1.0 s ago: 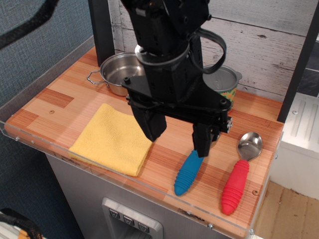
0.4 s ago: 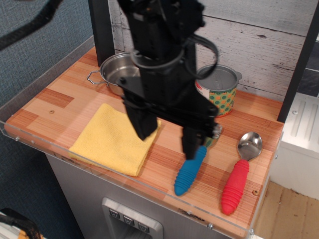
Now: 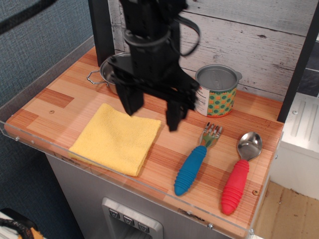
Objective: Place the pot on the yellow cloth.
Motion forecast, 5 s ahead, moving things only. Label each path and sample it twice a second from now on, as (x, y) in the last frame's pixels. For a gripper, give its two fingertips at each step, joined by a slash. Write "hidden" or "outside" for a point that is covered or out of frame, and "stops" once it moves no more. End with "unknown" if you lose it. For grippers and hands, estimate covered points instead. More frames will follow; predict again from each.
silver two-handled pot: (128, 75) (128, 75) (128, 75) (128, 75) (128, 75) (127, 74) (123, 73) (117, 68) (117, 60) (101, 78) (97, 101)
black robot gripper: (134, 114)/(173, 130) (125, 84)/(159, 98) (129, 72)/(157, 86) (133, 75)/(159, 87) (137, 77)/(162, 88) (138, 83)/(155, 91) (139, 88)/(146, 93) (133, 80)/(139, 84) (134, 74)/(141, 78) (123, 92)/(129, 96) (122, 117)/(129, 121)

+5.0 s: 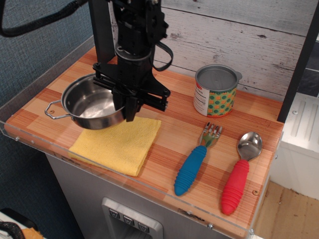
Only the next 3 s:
silver two-handled pot: (97, 101) (101, 108) (112, 117) (113, 123) (114, 129) stops
black robot gripper: (122, 117)/(129, 121) (124, 126)/(132, 130) (132, 135)/(140, 139) (126, 136)/(142, 143) (120, 137)/(145, 147) (112, 111)/(144, 122) (114, 80)/(148, 91)

